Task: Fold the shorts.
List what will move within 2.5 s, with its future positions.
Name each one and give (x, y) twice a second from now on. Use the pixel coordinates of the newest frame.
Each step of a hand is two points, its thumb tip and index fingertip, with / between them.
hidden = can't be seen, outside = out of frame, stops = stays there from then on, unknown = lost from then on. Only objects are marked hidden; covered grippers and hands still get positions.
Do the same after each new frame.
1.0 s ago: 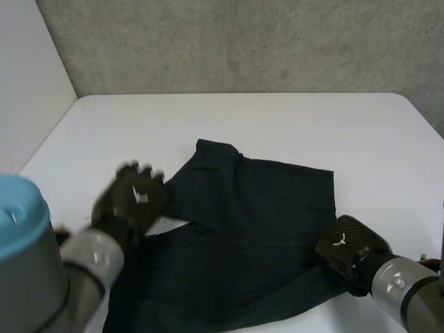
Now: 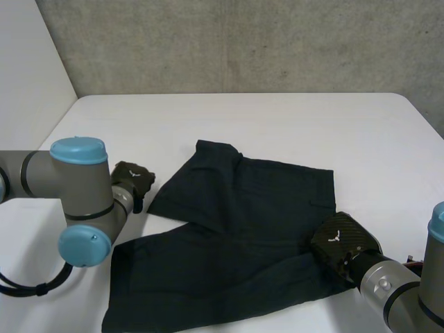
dark green shorts: (228, 244) (228, 243) (226, 243) (223, 243) (223, 243) (240, 258)
left robot hand: (140, 209)/(153, 178) (162, 213)/(176, 182) (151, 207)/(161, 187) (146, 217)/(157, 191) (137, 304)/(154, 265) (135, 309)/(146, 279)
right robot hand: (324, 264)/(314, 246) (324, 264)/(313, 245) (324, 266)/(314, 248) (323, 264)/(312, 241) (323, 264)/(312, 240) (343, 315)/(333, 293)

